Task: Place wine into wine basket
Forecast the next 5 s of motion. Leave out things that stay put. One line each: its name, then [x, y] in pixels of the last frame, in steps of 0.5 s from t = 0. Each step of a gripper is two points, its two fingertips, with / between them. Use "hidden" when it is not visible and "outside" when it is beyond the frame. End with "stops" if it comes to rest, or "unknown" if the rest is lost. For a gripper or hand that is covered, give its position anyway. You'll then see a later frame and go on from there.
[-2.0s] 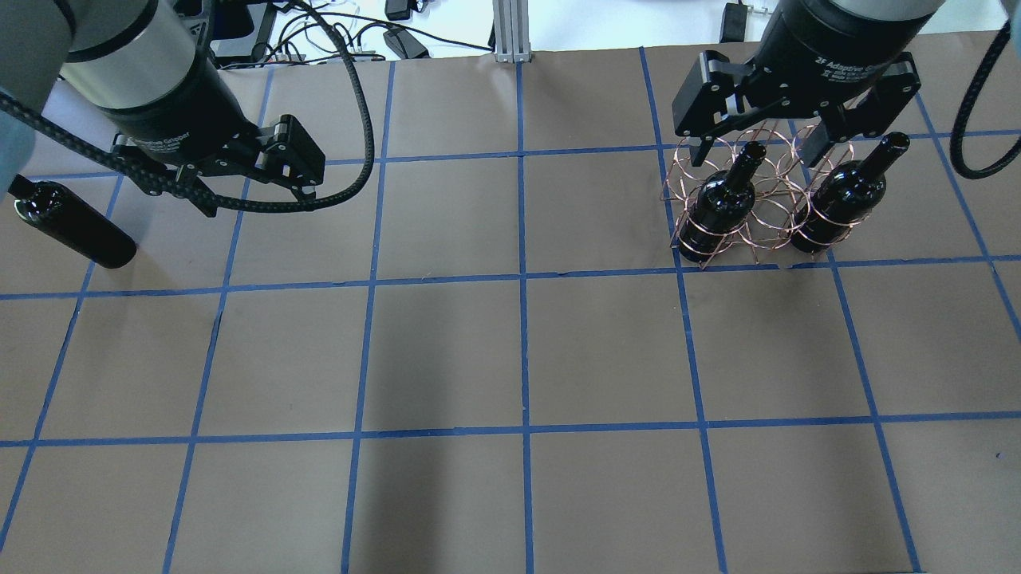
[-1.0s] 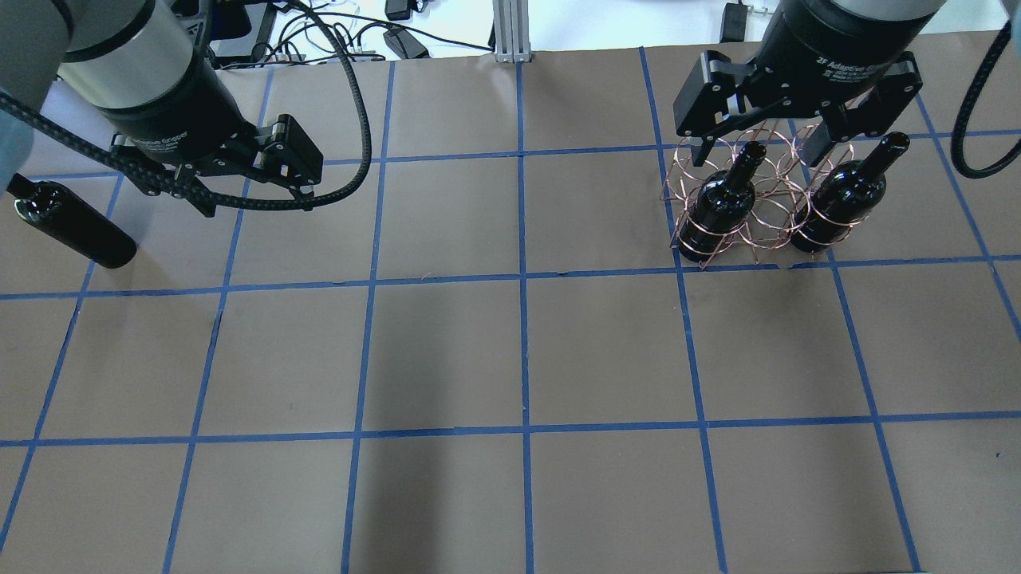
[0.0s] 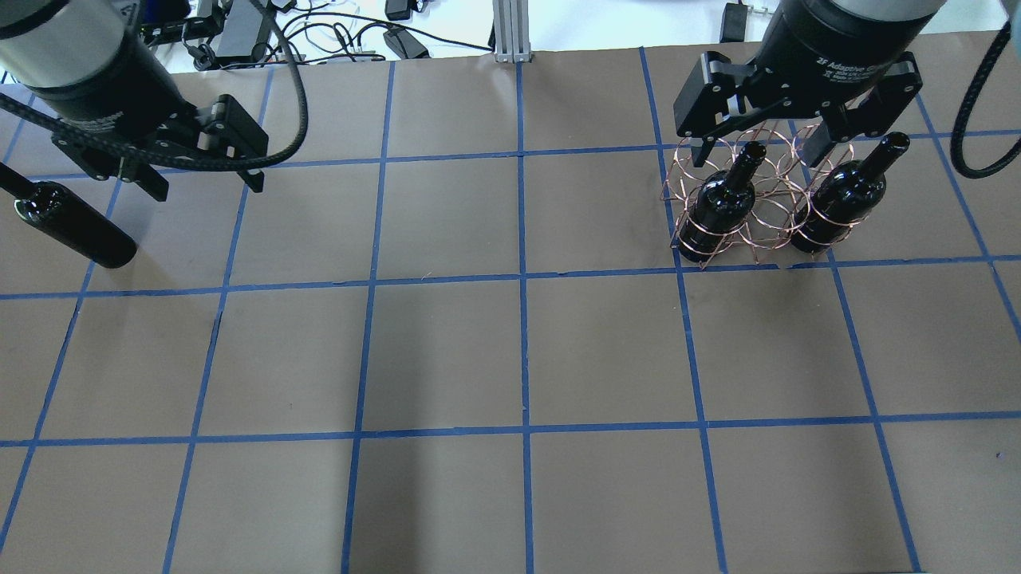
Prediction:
dark wine bottle: [72, 222] [72, 222] [72, 222] [72, 222] [72, 222] [72, 222] [72, 222] [71, 224] [70, 224] [94, 218] [191, 217]
robot's left gripper: [127, 185]/[215, 176] outside/[58, 162] outside outside outside/[19, 169] outside/[33, 175] outside/[32, 180] outside/[23, 187] outside/[17, 188] [29, 157]/[51, 158] [133, 146]/[156, 144]

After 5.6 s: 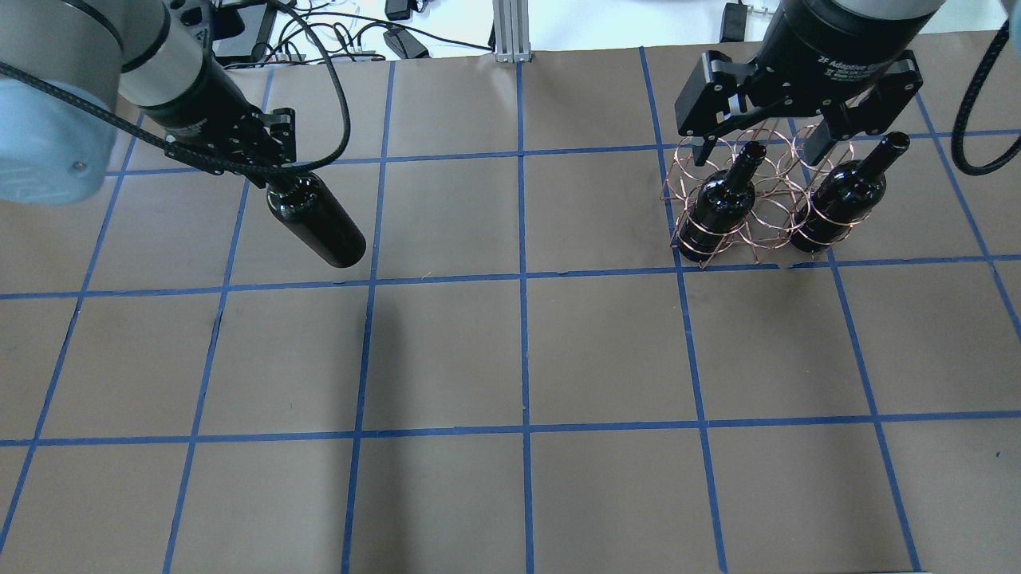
dark wine bottle: [314, 215] [342, 251] [353, 292] [361, 327] [367, 342] [368, 350] [364, 367] stops
robot's left gripper: [261, 178]/[286, 174] [308, 234]/[333, 231] [317, 280]/[343, 276] [327, 308]/[352, 305] [334, 319]/[360, 316] [334, 326]/[359, 324] [332, 335]/[358, 332] [305, 319]/[371, 312] [203, 232]/[290, 222] [83, 204]/[170, 197] [39, 202]/[122, 198]
robot's right gripper: [701, 156]/[805, 156] [701, 155]/[805, 156] [700, 156]/[804, 156] [700, 156]/[804, 157] [701, 154]/[804, 156] [698, 157]/[801, 158] [699, 162]/[802, 162] [691, 172]/[793, 175] [677, 175]/[777, 180] [597, 182]/[693, 198] [489, 201]/[581, 218]

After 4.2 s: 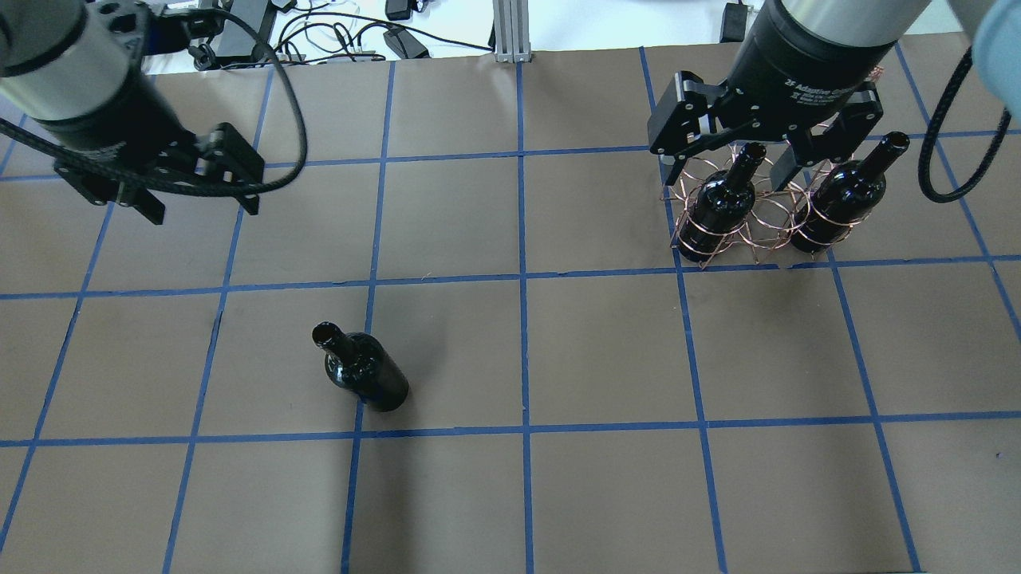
dark wine bottle: [364, 367] [364, 367] [364, 367] [364, 367] [364, 367] [364, 367] [364, 367] [364, 367] [371, 364] [439, 338] [507, 313]
robot's left gripper: [134, 210]/[221, 201] [62, 202]/[147, 196] [29, 205]/[111, 202] [27, 208]/[109, 205] [25, 207]/[107, 204] stops
robot's right gripper: [658, 175]/[757, 184] [523, 191]/[616, 210] [490, 203]/[582, 217] [485, 209]/[577, 225] [408, 222]/[494, 247] [329, 254]/[408, 283] [288, 302]/[362, 321] [302, 333]/[371, 343] [327, 340]/[355, 344] [341, 328]/[368, 331] [460, 262]/[491, 263]

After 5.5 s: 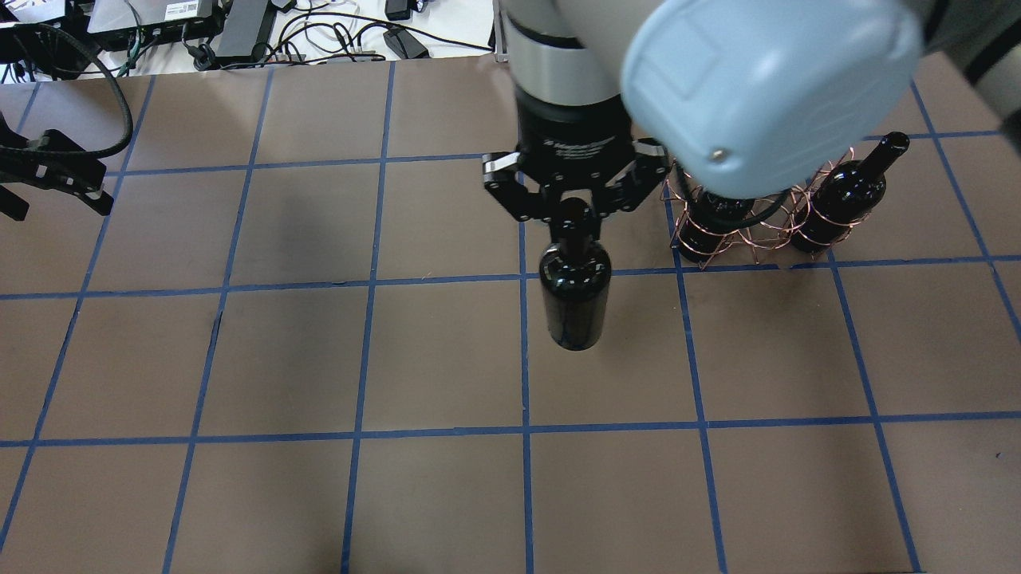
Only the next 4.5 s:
dark wine bottle: [574, 287] [732, 249] [846, 204] [814, 155] [807, 149] [803, 166] [792, 185] [787, 192] stops
robot's left gripper: [29, 211]/[109, 205] [91, 200]/[171, 190] [159, 198]/[241, 188] [209, 202]/[291, 195] [220, 206]/[304, 203] [219, 209]/[303, 207] [216, 214]/[300, 211] [202, 214]/[288, 208] stops
robot's right gripper: [619, 214]/[655, 210] [801, 164]/[836, 154] [880, 132]/[912, 121] [850, 92]/[877, 82] [839, 91]/[865, 81] [837, 108]/[862, 98] [827, 128]/[850, 120] [816, 138]/[838, 130] [811, 135]/[848, 125] [838, 108]/[921, 89]

